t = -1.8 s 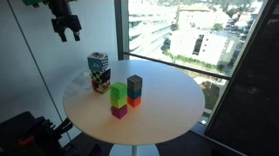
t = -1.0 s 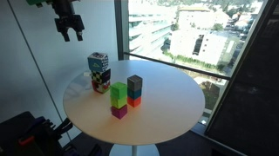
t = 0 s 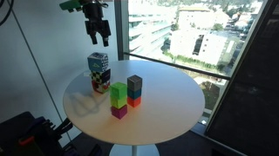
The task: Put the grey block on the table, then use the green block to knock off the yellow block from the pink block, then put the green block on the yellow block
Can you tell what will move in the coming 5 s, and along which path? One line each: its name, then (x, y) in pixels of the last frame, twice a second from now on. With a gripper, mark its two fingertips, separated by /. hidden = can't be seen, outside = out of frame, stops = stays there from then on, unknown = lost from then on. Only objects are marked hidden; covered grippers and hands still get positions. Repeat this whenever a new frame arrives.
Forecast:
gripper: (106, 46)/(96, 44) (114, 54)/(105, 51) (115, 58)/(106, 53) (116, 58)/(107, 54) (121, 62)/(112, 57) (128, 68)/(119, 63) (135, 73)/(126, 68) (140, 78)/(130, 72) (140, 81)/(130, 75) stops

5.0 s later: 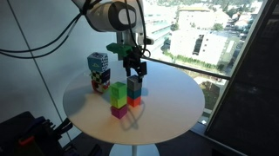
grey block: (135, 82) (134, 83) (134, 81) (129, 76) (123, 71) (117, 68) (108, 70) (100, 71) (98, 71) (95, 75) (89, 80)
gripper: (140, 82)/(129, 77) (138, 84)/(130, 80) (138, 82)/(132, 79) (136, 75)/(130, 72) (130, 68)/(124, 65) (120, 68)/(114, 66) (111, 71)/(104, 68) (103, 72)/(96, 69) (102, 73)/(95, 70) (99, 75)/(92, 72) (93, 81)/(86, 78)

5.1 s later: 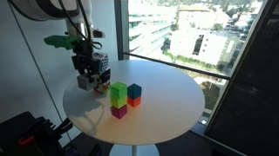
grey block: (87, 82) (85, 88) (85, 95) (87, 101) (88, 104) stops
gripper: (92, 83)/(84, 80) (89, 89)/(82, 86) (89, 96)/(82, 93) (91, 101)/(85, 98) (91, 106)/(86, 102) (93, 105)/(83, 98) (95, 97)/(85, 91) (97, 90)/(87, 84) (103, 86)/(94, 81) (112, 86)/(101, 81) (120, 87)/(108, 82)

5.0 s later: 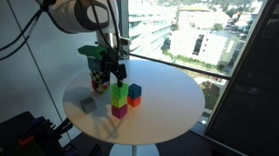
green block: (119, 91) (119, 90) (118, 90) (118, 90) (118, 90) (118, 90) (118, 90) (119, 90) (119, 89) (121, 89) (125, 93)
gripper: (120, 87)/(108, 82) (123, 86)/(111, 81) (123, 84)/(110, 79) (123, 83)/(110, 78) (124, 86)/(111, 81) (124, 89)/(111, 83) (123, 92)/(110, 86) (120, 94)/(112, 90) (121, 92)/(113, 89) (122, 93)/(114, 89) (126, 97)/(118, 92)

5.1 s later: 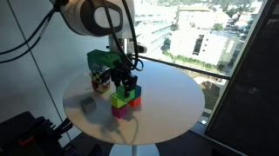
green block: (126, 94) (126, 98) (125, 102) (121, 101) (117, 97) (113, 95) (108, 94) (101, 94) (101, 93) (102, 91) (105, 91)
yellow block: (119, 101) (119, 101) (119, 101) (116, 99) (111, 100) (109, 101) stops
gripper: (127, 97)/(119, 92) (127, 102)/(120, 96) (126, 107)/(118, 101) (123, 105)/(115, 100) (119, 101)/(111, 97) (116, 99)/(108, 95) (110, 97)/(102, 93) (103, 97)/(95, 94) (101, 95)/(94, 92) (103, 94)/(97, 90) (105, 95)/(100, 91)

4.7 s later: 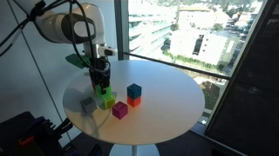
green block: (103, 91) (106, 91) (108, 92) (109, 92) (109, 92) (109, 92) stops
gripper: (104, 94)/(98, 90) (107, 95)/(102, 91) (109, 95)/(104, 91) (109, 94)/(105, 90) (110, 95)/(106, 90) (108, 96)/(105, 91) (108, 96)/(105, 91) (107, 97)/(104, 91) (107, 97)/(103, 90) (107, 96)/(103, 88) (104, 91)/(98, 84)

